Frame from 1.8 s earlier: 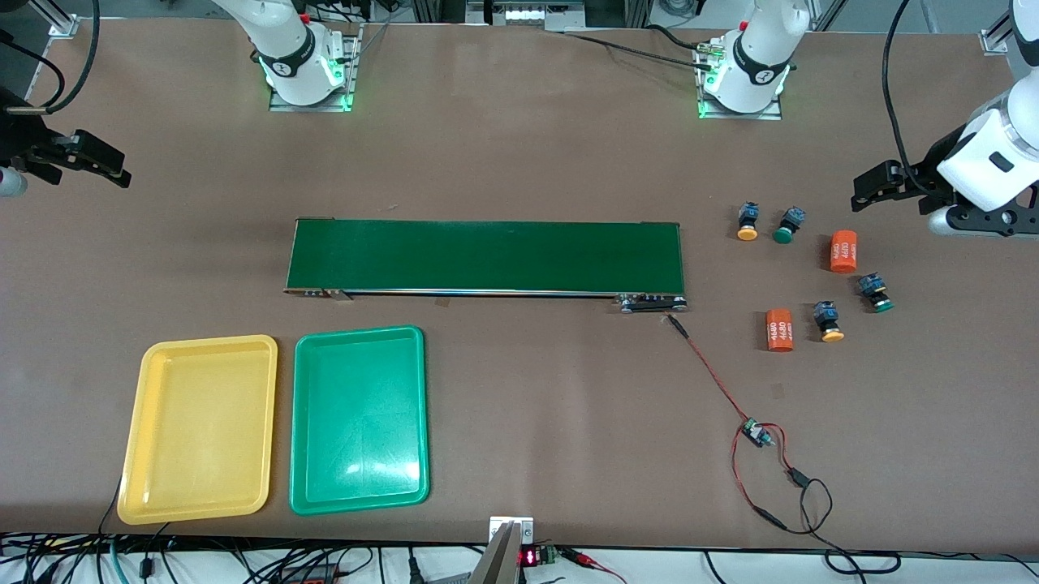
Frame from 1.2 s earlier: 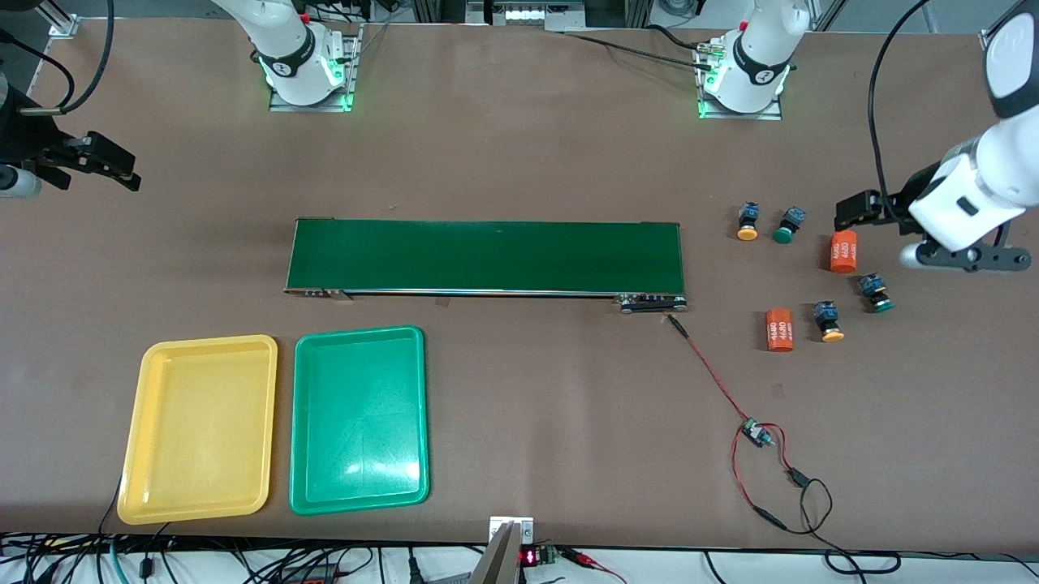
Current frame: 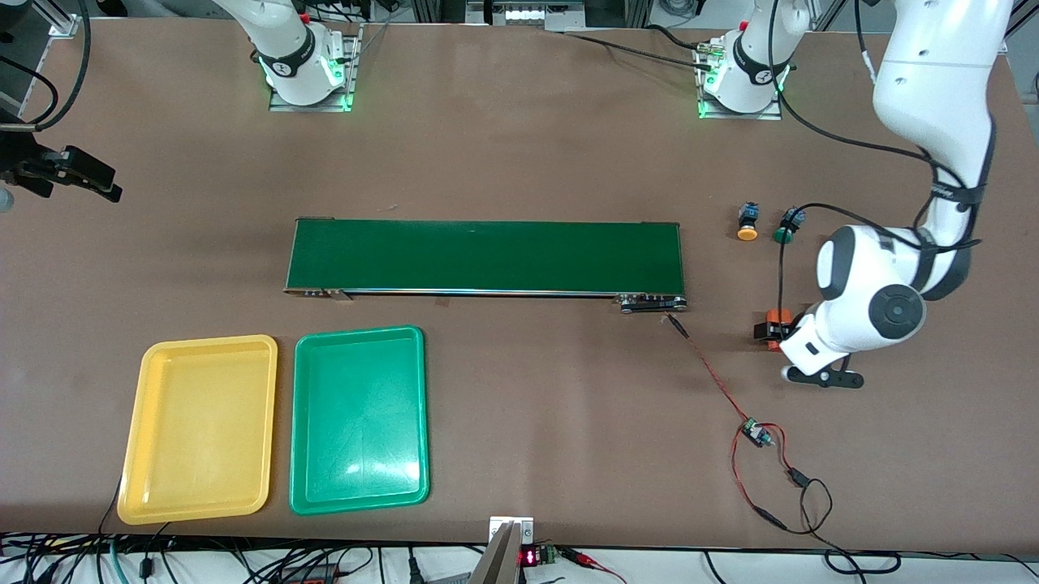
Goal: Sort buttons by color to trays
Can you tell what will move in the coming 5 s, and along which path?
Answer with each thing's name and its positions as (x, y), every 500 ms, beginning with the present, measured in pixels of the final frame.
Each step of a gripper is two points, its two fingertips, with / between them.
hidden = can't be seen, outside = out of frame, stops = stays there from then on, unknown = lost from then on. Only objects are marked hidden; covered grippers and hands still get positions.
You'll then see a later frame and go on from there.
orange cylinder: (779, 331) (775, 329) (764, 305) hidden hidden (633, 258) (631, 258) (629, 257) (624, 256) (615, 256) (605, 256)
robot's left gripper: (761, 337)/(806, 341) (755, 335)/(780, 338) (745, 312)/(768, 319) (686, 273)/(701, 293) (646, 246)/(654, 268) (632, 250)/(637, 272) (630, 248)/(635, 270) (629, 246)/(635, 272) (655, 235)/(674, 277) (736, 260)/(777, 292) (819, 311)/(867, 336)

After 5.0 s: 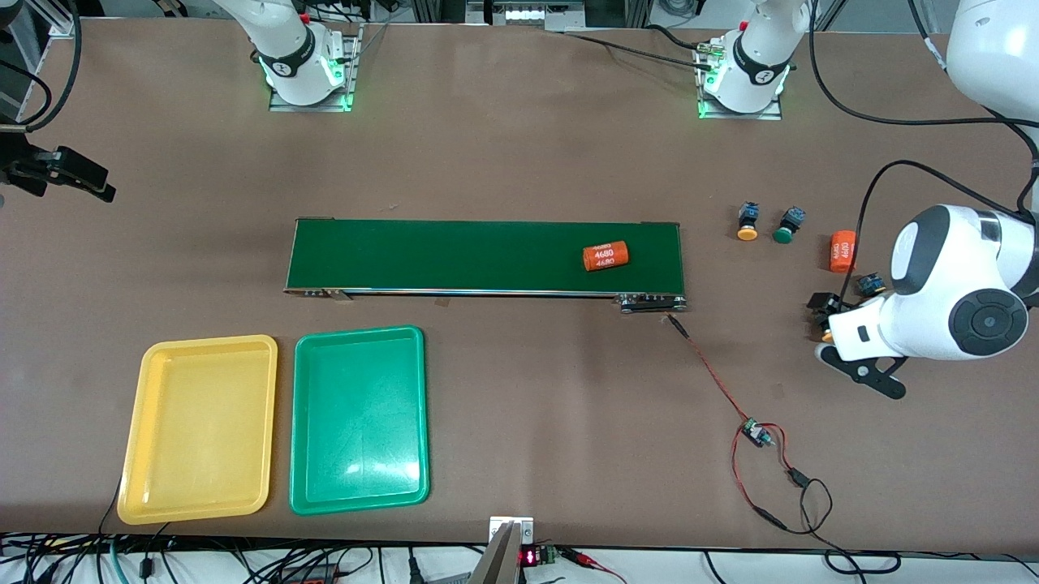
orange cylinder: (606, 256) (594, 255) (584, 255) (572, 255) (561, 254) (550, 253) (539, 253) (528, 253) (517, 253) (506, 253) (495, 253)
robot's left gripper: (817, 310)/(865, 335) (852, 336)/(902, 354) (843, 344)/(892, 356) (842, 346)/(892, 354) (842, 346)/(892, 354) (842, 346)/(892, 354) (842, 346)/(892, 354) (842, 346)/(892, 354) (813, 329)/(856, 338) (791, 313)/(832, 321) (800, 310)/(832, 315)

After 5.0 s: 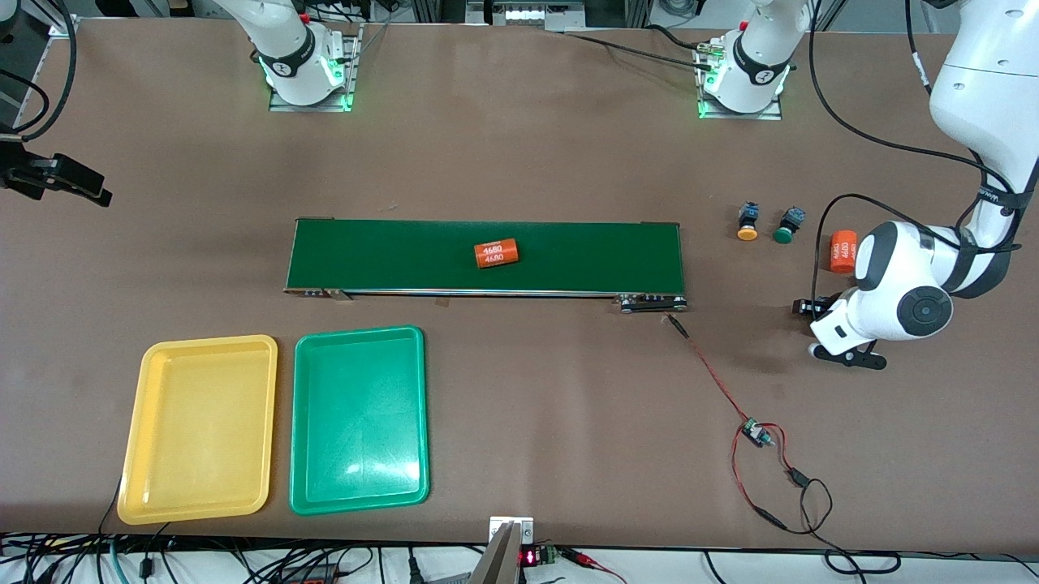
orange cylinder: (495, 253) (485, 253) (475, 253) (465, 253) (454, 253) (445, 253) (433, 253) (424, 252) (414, 251) (404, 251) (394, 251)
yellow push button: hidden hidden (778, 309) (727, 294) hidden hidden (592, 255) (583, 255) (572, 255) (561, 254) (551, 253)
robot's left gripper: (800, 310)/(832, 316) (810, 312)/(825, 314) (781, 302)/(798, 305) (675, 270)/(691, 274) (616, 254)/(632, 258) (595, 243)/(616, 247) (610, 251)/(657, 256) (719, 270)/(770, 264) (727, 234)/(773, 230) (714, 213)/(757, 211) (730, 222)/(770, 222)

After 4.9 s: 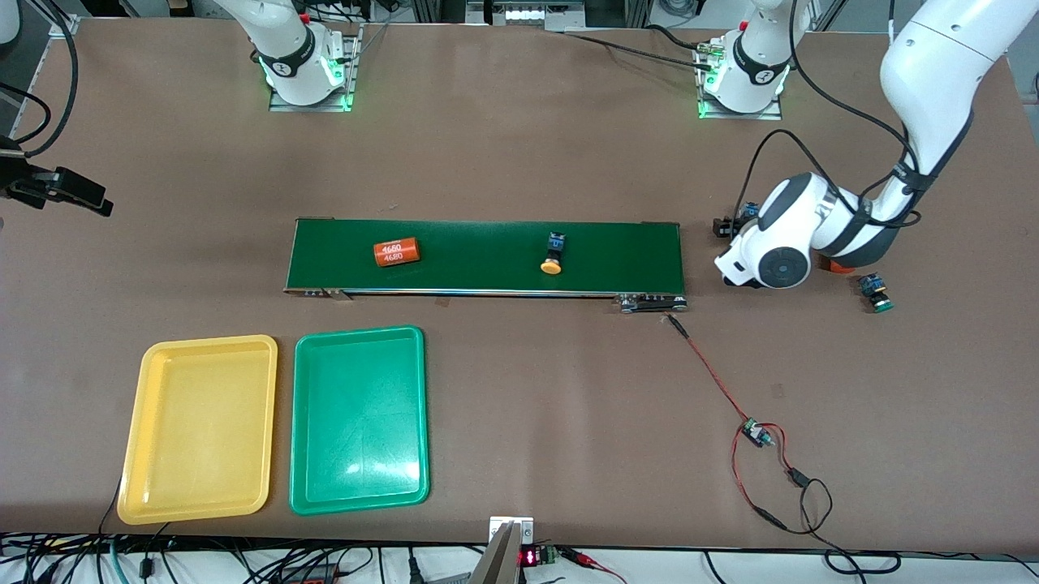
orange cylinder: (396, 251) (385, 251) (375, 251) (365, 251) (356, 251) (345, 251) (334, 251) (323, 251) (314, 251) (303, 254) (292, 257)
yellow push button: (554, 253) (543, 253) (533, 253) (522, 253) (512, 253) (501, 253) (490, 253) (481, 253) hidden hidden hidden
yellow push button: (748, 222) (748, 222) (750, 228) (739, 247) hidden (627, 258) (620, 258) (609, 258) (600, 258) (590, 258) (579, 258)
robot's left gripper: (727, 220)/(768, 220) (732, 216)/(759, 217) (743, 222)/(758, 223) (695, 247)/(711, 248) (632, 249)/(647, 250) (622, 254)/(660, 255) (660, 275)/(710, 269) (765, 310)/(819, 307) (812, 267)/(862, 272) (812, 246)/(857, 252) (821, 248)/(864, 255)
robot's right gripper: (45, 203)/(107, 210) (46, 203)/(107, 211) (48, 204)/(109, 211) (90, 220)/(144, 224) (216, 229)/(270, 233) (284, 235)/(337, 237) (374, 238)/(423, 247) (436, 239)/(482, 247) (448, 247)/(491, 255) (459, 252)/(479, 255) (467, 258)/(482, 260)

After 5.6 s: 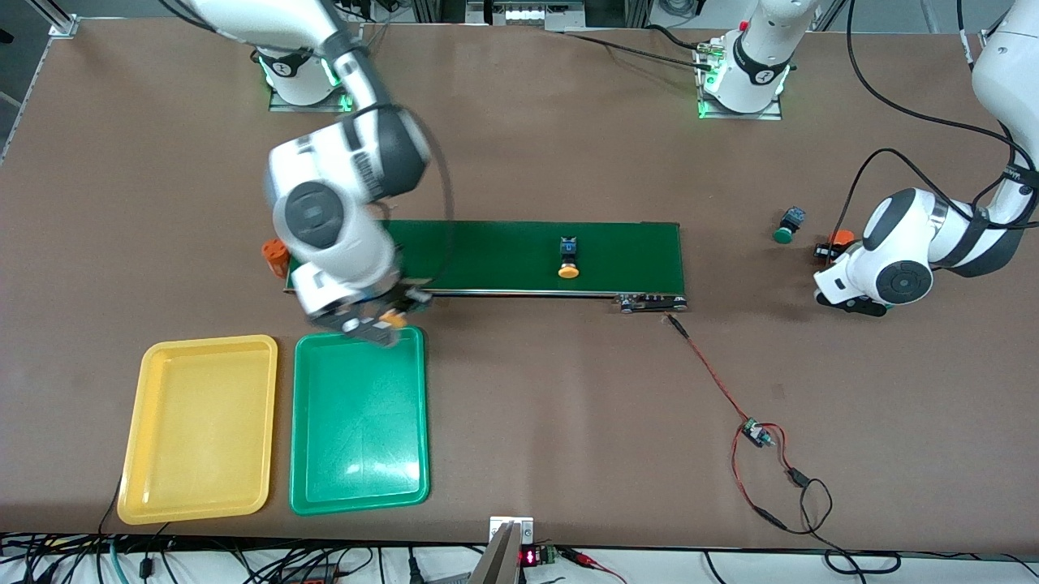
orange cylinder: (279, 260) (255, 291) hidden (252, 292) stops
yellow push button: (391, 310) (260, 349) (244, 374) (228, 393) (229, 399) stops
yellow push button: (568, 258) (559, 258) (549, 258) (538, 258) (526, 258) (514, 258) (503, 258) (492, 258) (485, 258) hidden hidden
orange cylinder: (843, 251) hidden (706, 255) (671, 256) (649, 258) (633, 259) (623, 257) (612, 256) (601, 256) (590, 256) (579, 256)
robot's left gripper: (829, 248)/(852, 252) (815, 254)/(838, 267) (722, 237)/(738, 257) (666, 242)/(677, 263) (644, 244)/(658, 274) (667, 235)/(705, 268) (731, 272)/(781, 295) (787, 294)/(844, 310) (810, 302)/(863, 308) (790, 230)/(834, 247) (774, 205)/(811, 222)
robot's right gripper: (390, 304)/(406, 309) (256, 346)/(273, 350) (239, 372)/(256, 372) (211, 394)/(228, 393) (208, 399)/(238, 393) (207, 371)/(258, 368) (287, 322)/(340, 323) (393, 276)/(441, 281) (432, 261)/(478, 266) (445, 259)/(489, 266) (459, 265)/(480, 269)

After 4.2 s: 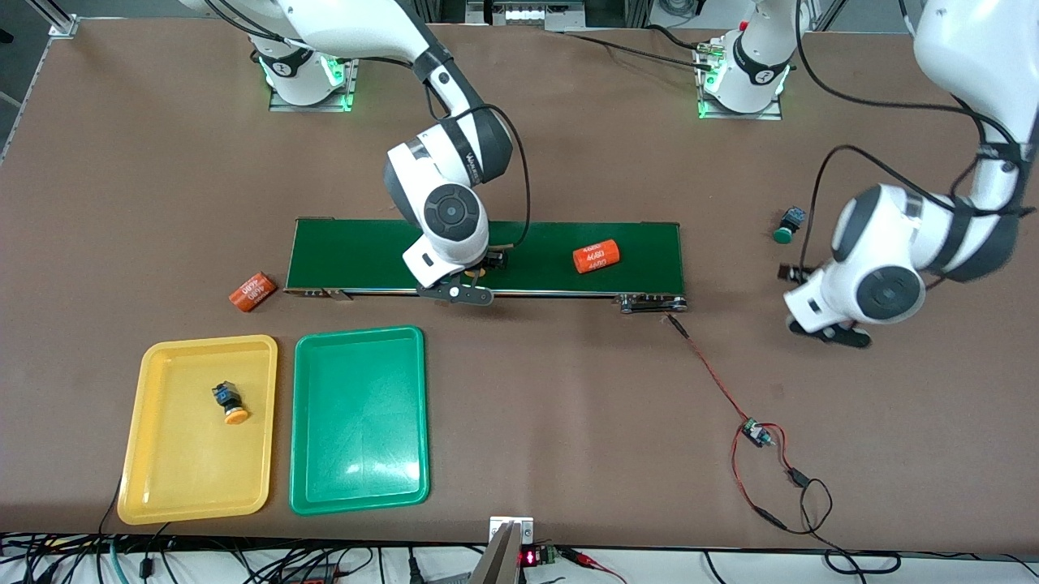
yellow push button: hidden hidden hidden (380, 308) (297, 328) (229, 343) (195, 358) (177, 380) (174, 397) stops
orange cylinder: (596, 256) (585, 256) (574, 256) (564, 256) (554, 256) (544, 256) (533, 256) (523, 256) (512, 255) (502, 255) (491, 255)
green push button: (789, 225) hidden hidden hidden hidden hidden hidden hidden (617, 253) (606, 253) (595, 253)
robot's left gripper: (792, 273)/(841, 283) (784, 215)/(824, 232) (769, 205)/(801, 220) (784, 211)/(800, 219) (784, 219)/(803, 228) (671, 226)/(689, 234) (630, 240)/(648, 244) (616, 235)/(649, 242) (685, 247)/(735, 249) (788, 271)/(840, 275) (864, 288)/(912, 306)
robot's right gripper: (443, 259)/(487, 266) (447, 263)/(485, 269) (463, 265)/(481, 269) (420, 287)/(438, 293) (279, 335)/(298, 337) (215, 340)/(232, 338) (187, 361)/(204, 356) (161, 384)/(178, 377) (156, 402)/(172, 395) (144, 408)/(188, 389) (136, 392)/(188, 372)

